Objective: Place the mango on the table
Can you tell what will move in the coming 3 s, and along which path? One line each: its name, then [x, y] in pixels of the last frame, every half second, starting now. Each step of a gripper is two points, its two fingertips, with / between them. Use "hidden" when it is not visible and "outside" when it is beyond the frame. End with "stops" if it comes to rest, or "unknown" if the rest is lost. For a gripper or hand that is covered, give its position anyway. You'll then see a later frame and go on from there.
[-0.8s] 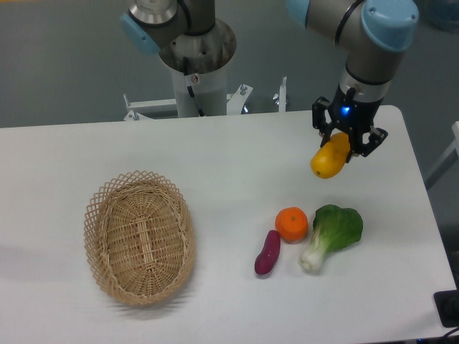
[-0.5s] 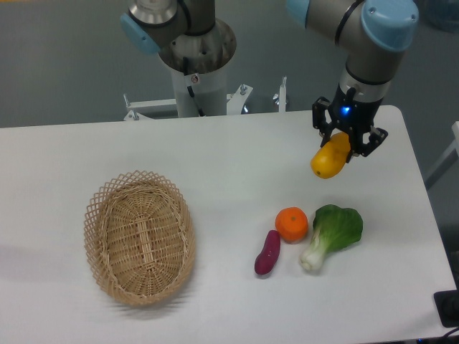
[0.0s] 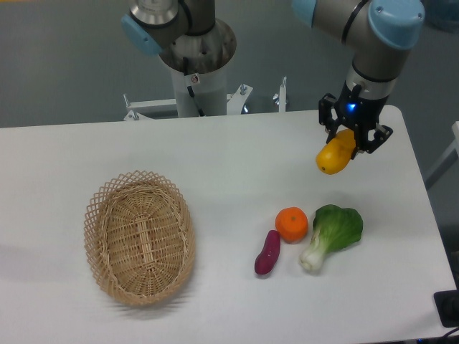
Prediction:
yellow mango: [336, 151] [339, 154] [333, 165] [325, 172] [318, 178] stops
gripper: [350, 153]/[335, 144] [349, 154]/[336, 145] [352, 167]/[340, 158] [338, 172]/[326, 163] [330, 179]/[319, 170] [340, 183]/[314, 163] [371, 178]/[339, 156]

